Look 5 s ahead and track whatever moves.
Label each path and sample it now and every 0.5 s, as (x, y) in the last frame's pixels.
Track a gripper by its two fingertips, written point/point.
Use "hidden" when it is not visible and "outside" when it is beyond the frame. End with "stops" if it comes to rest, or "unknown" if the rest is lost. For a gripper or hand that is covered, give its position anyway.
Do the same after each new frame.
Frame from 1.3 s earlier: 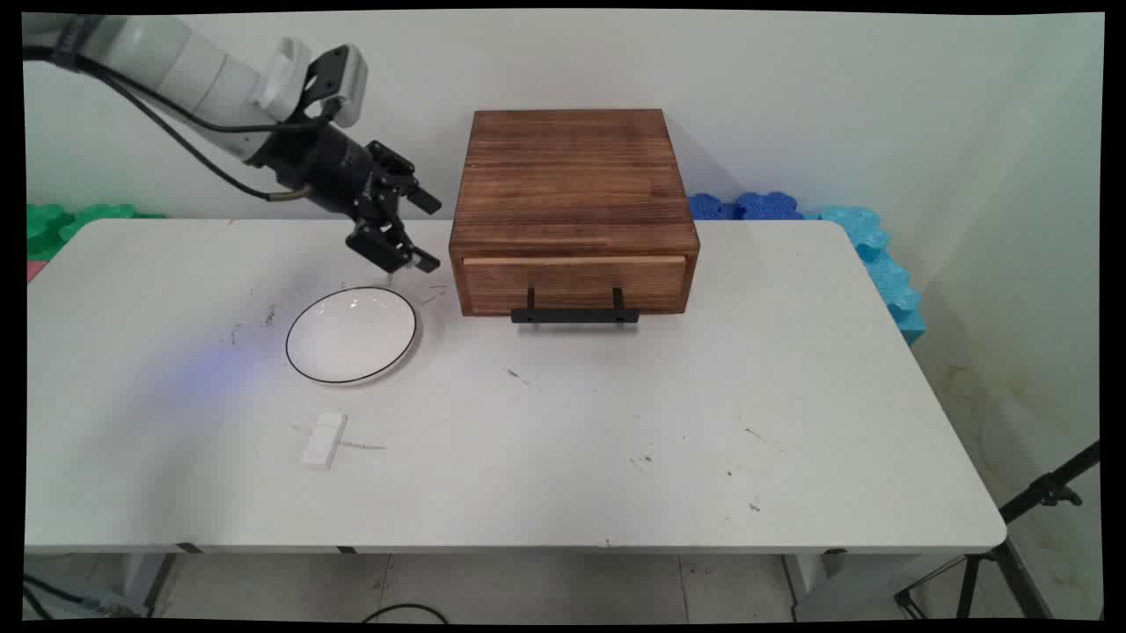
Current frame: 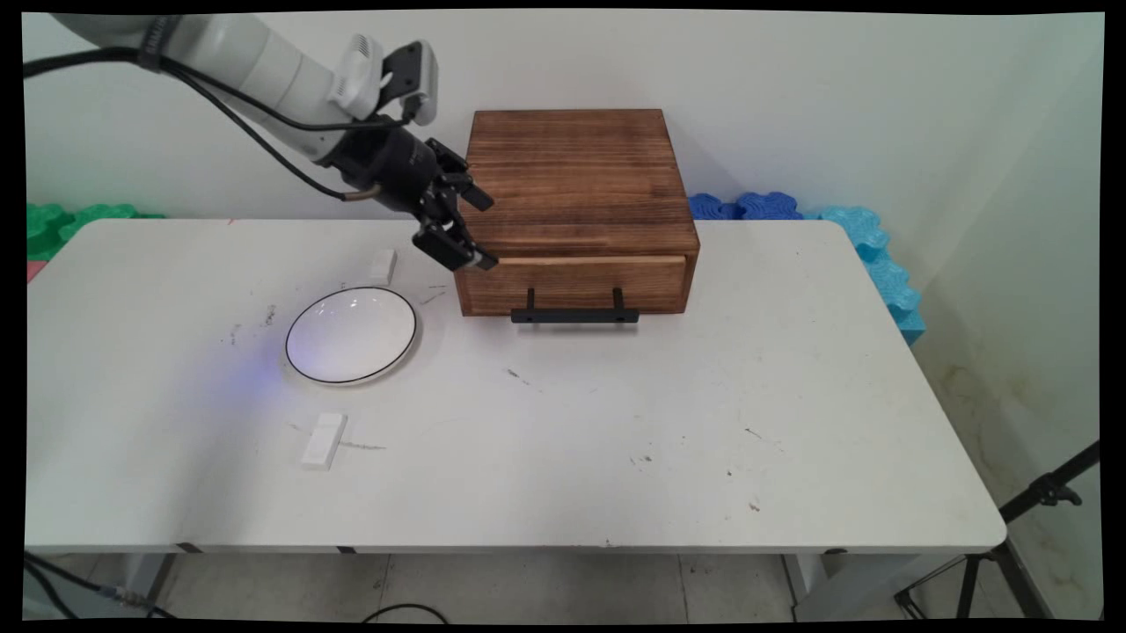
wooden drawer with black handle: (574, 285) (574, 285) (574, 285) (574, 285) (574, 285) (574, 285) (574, 286) (574, 291) (575, 299) (576, 307) (577, 315)
black robot gripper: (491, 202)/(494, 262) (515, 231)/(519, 291) (538, 258)/(544, 317) (556, 278)/(564, 336) (566, 291)/(576, 349) (571, 301)/(582, 359) (574, 310)/(585, 369) (574, 322)/(586, 382) (574, 337)/(587, 400) (575, 354)/(587, 419) (573, 370)/(585, 438)

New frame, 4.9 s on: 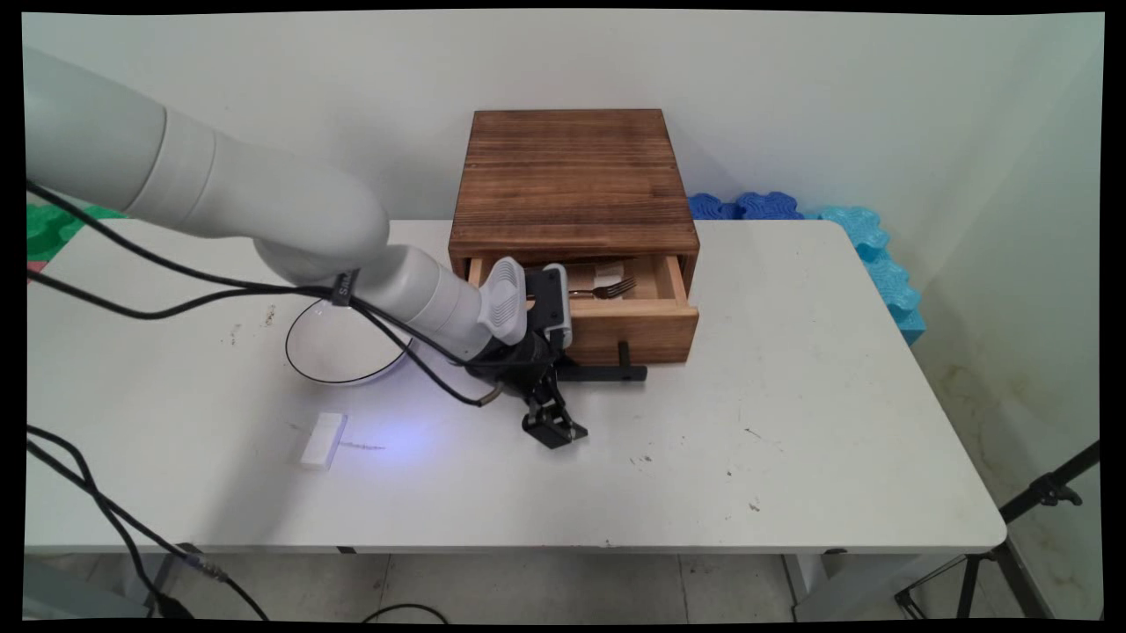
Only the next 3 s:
wooden drawer with black handle: (577, 313) (578, 321) (579, 328) (581, 338) (582, 347) (584, 356) (586, 365)
silver table knife: (566, 260) (566, 273) (566, 287) (566, 302) (566, 316) (566, 328) (566, 340)
silver fork: (566, 294) (567, 307) (568, 321) (569, 338) (570, 355) (570, 368) (572, 382)
black robot gripper: (574, 366)/(586, 433) (573, 383)/(584, 453) (572, 400)/(582, 475) (570, 423)/(578, 502) (568, 445)/(574, 529) (568, 465)/(570, 553) (565, 481)/(564, 572)

